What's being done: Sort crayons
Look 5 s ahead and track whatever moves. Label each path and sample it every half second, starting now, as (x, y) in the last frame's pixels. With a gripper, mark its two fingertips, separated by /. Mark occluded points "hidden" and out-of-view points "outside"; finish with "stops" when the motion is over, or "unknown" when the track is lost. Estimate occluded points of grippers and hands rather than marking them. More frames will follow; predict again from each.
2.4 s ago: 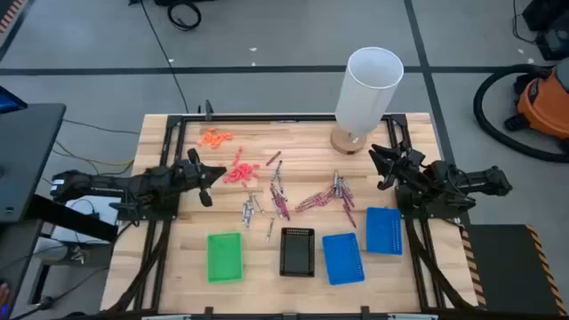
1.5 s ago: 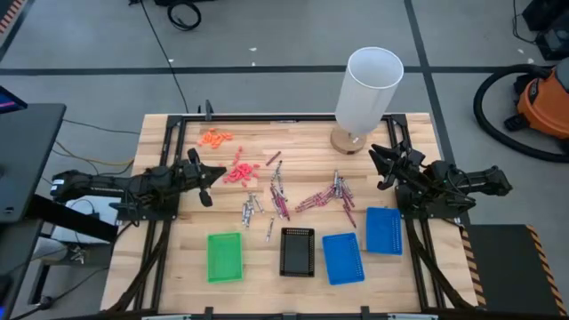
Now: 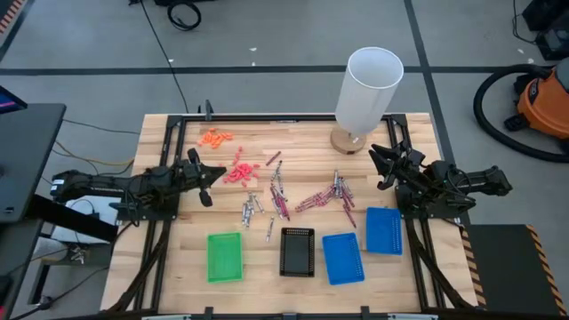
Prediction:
robot's left gripper: (226, 169)/(227, 171) (226, 169)/(227, 171) (226, 168)/(227, 170) (226, 168)/(226, 169) (226, 165)/(226, 167) (234, 165)/(234, 167) (242, 165)/(242, 167) (244, 160)/(246, 164) stops
robot's right gripper: (369, 150)/(372, 145) (369, 150)/(372, 145) (370, 149)/(372, 144) (370, 149)/(372, 144) (364, 153)/(366, 149) (355, 152)/(358, 147) (338, 152)/(341, 146) (313, 155)/(316, 149) (295, 154)/(298, 148) (304, 157)/(307, 152) (327, 171)/(331, 166)

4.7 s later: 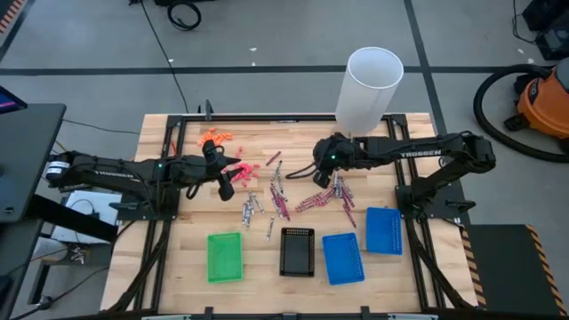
gray crayon: (342, 186) (342, 186) hidden hidden hidden (355, 185) hidden hidden (382, 236) (380, 237) (377, 237)
gray crayon: (336, 180) hidden hidden hidden hidden (314, 183) (304, 182) (298, 182) stops
robot's left gripper: (241, 160)/(245, 168) (242, 156)/(245, 163) (242, 156)/(245, 163) (242, 156)/(245, 164) (242, 156)/(245, 164) (242, 156)/(245, 164) (243, 158)/(246, 166) (246, 154)/(250, 162) (248, 148)/(251, 156) (248, 143)/(251, 152) (253, 154)/(255, 163)
robot's right gripper: (314, 165)/(317, 159) (331, 179)/(334, 174) (346, 184)/(350, 180) (343, 185)/(347, 181) (346, 185)/(348, 182) (349, 183)/(350, 182) (348, 187)/(349, 186) (364, 208)/(366, 207) (378, 227)/(380, 226) (376, 231)/(381, 229) (374, 217)/(379, 214)

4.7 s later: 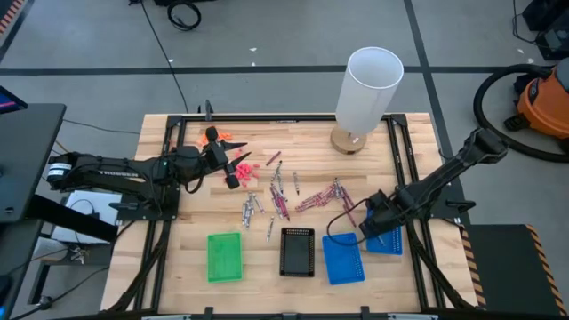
robot's left gripper: (248, 143)/(251, 152) (256, 156)/(258, 165) stops
robot's right gripper: (377, 230)/(382, 227) (367, 207)/(373, 204) (343, 180)/(347, 176) (337, 186)/(341, 182) (340, 191)/(344, 187) (338, 189)/(342, 186) (338, 185)/(342, 182) (339, 183)/(342, 181) (340, 182)/(343, 179) (339, 181)/(341, 180) (331, 176)/(332, 175)

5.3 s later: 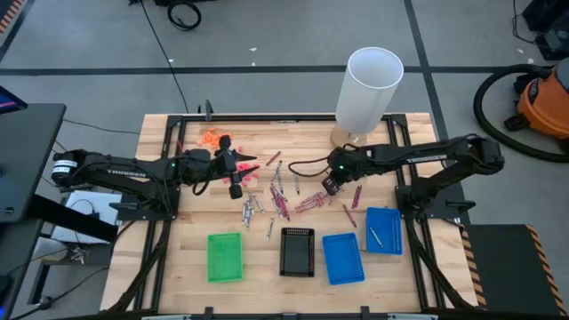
gray crayon: (339, 183) hidden (370, 218) hidden (379, 237) stops
robot's right gripper: (330, 177)/(331, 176) (348, 197)/(349, 196) (369, 219)/(370, 218) (379, 228)/(381, 228) (376, 228)/(382, 225) (361, 202)/(366, 198) (343, 206)/(347, 202) (343, 209)/(347, 205) (343, 207)/(345, 206) (340, 201)/(341, 200) (336, 193)/(337, 192)

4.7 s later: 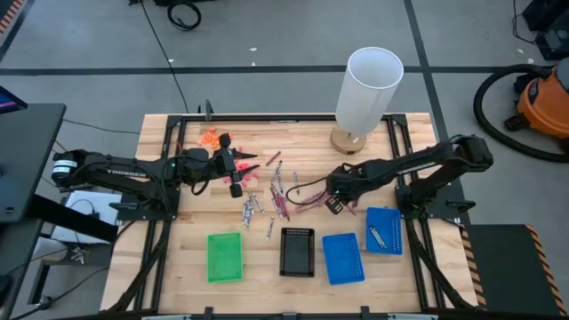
magenta crayon: (348, 207) (345, 226) (342, 245) (339, 260) (336, 265) stops
robot's right gripper: (339, 198)/(340, 197) (335, 196)/(336, 195) (329, 220)/(330, 219) (334, 251)/(336, 250) (335, 239)/(338, 236) (337, 203)/(340, 200) (358, 200)/(362, 196) (359, 198)/(363, 195) stops

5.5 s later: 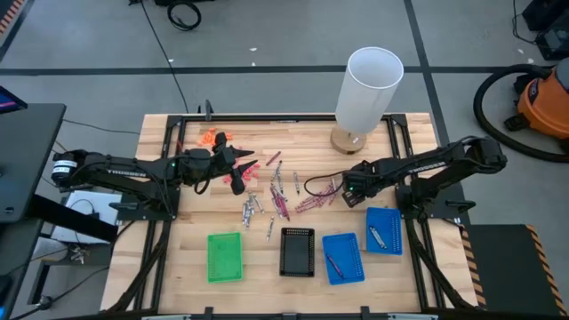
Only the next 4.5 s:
robot's right gripper: (357, 195)/(365, 191) (356, 196)/(363, 192) (354, 194)/(361, 190) (356, 194)/(363, 190) (358, 193)/(366, 189) (358, 195)/(366, 191) (358, 196)/(361, 194) (343, 197)/(344, 196) (326, 217)/(327, 216) (333, 249)/(334, 248)

